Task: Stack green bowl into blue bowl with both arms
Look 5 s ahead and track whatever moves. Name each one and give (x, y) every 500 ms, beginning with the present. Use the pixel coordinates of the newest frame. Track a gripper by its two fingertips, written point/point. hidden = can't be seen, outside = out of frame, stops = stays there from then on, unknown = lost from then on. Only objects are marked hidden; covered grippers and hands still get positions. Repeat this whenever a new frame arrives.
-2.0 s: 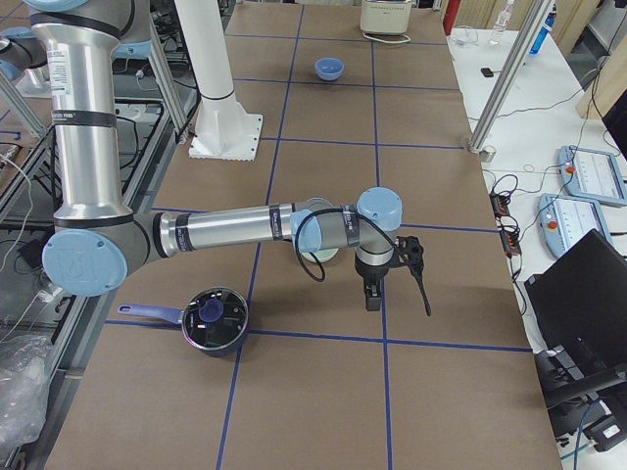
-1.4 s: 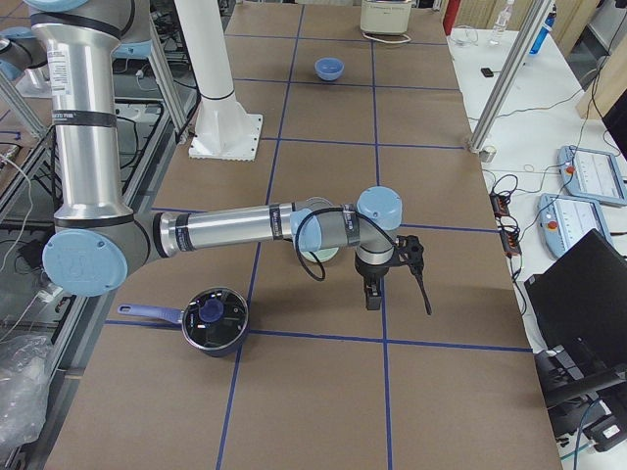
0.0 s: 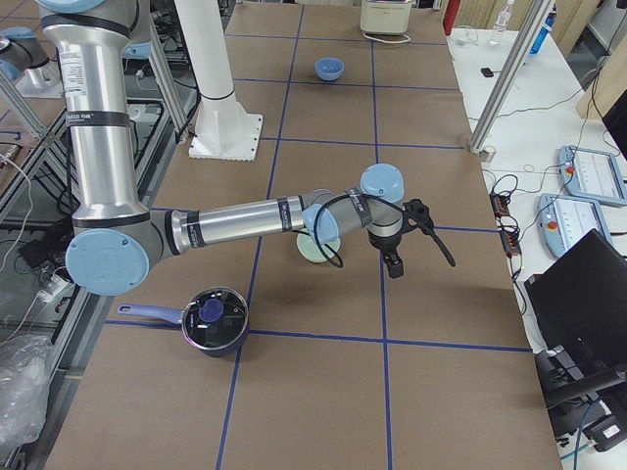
blue bowl: (329, 69) (329, 69) (329, 69) (329, 69) (331, 69) (338, 74) (348, 88) (349, 105) (343, 122) (339, 130) (338, 133)
robot's left gripper: outside (364, 3)/(361, 11) (356, 27)/(354, 35) (345, 51)/(343, 59) (339, 62)/(337, 67) (339, 64)/(339, 64) (351, 74)/(351, 75) (350, 100)/(350, 100) (343, 114)/(343, 114) (340, 120)/(340, 121) (340, 124)/(340, 126)
robot's right gripper: (380, 246)/(393, 274) (384, 237)/(395, 265) (380, 232)/(388, 259) (376, 233)/(384, 258) (376, 232)/(383, 258) (375, 231)/(383, 257) stops

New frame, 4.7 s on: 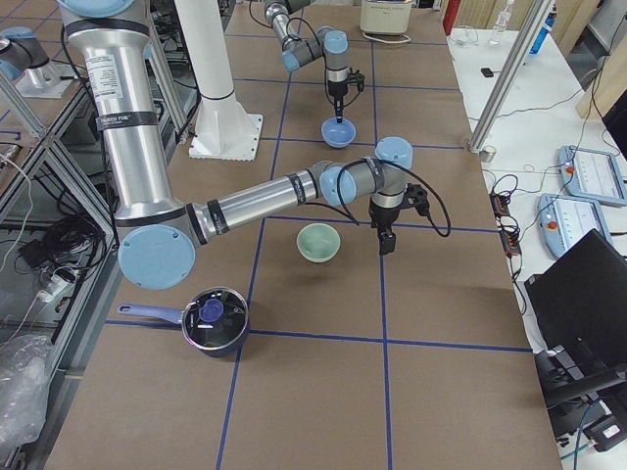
green bowl: (318, 242) (318, 242) (318, 242) (318, 242) (318, 242) (318, 242) (318, 242) (318, 242) (318, 242) (330, 217) (346, 172)
robot's left gripper: (340, 121)/(340, 122) (340, 124)/(340, 128) (346, 107)/(346, 117) (359, 68)/(356, 78) (371, 20)/(366, 29) outside outside stops
robot's right gripper: (375, 228)/(383, 253) (375, 228)/(383, 252) (376, 227)/(384, 251) (375, 226)/(384, 250) (367, 221)/(376, 246) (347, 225)/(357, 250) (328, 237)/(338, 259) (322, 250)/(330, 267) (323, 258)/(325, 260) (328, 236)/(328, 238) (351, 181)/(351, 183)

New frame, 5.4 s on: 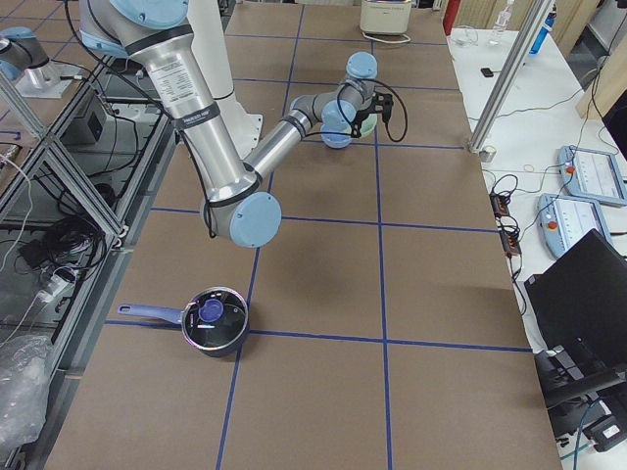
green bowl: (359, 121) (350, 109) (343, 120) (339, 128) stops
robot's right gripper: (355, 134)/(355, 135) (347, 117)/(347, 117) (340, 129)/(340, 129) (336, 137)/(335, 138) (335, 138)/(335, 138) (335, 138)/(335, 139) (352, 130)/(351, 142) (393, 148)/(394, 169) (413, 204)/(419, 229) (386, 278)/(394, 310) (348, 322)/(352, 359)

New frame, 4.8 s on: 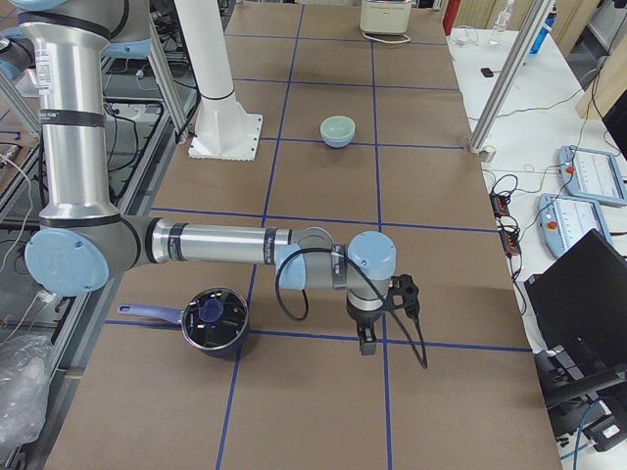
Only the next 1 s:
robot's right gripper: (357, 313)/(363, 349) (346, 321)/(348, 358) (348, 303)/(349, 339)

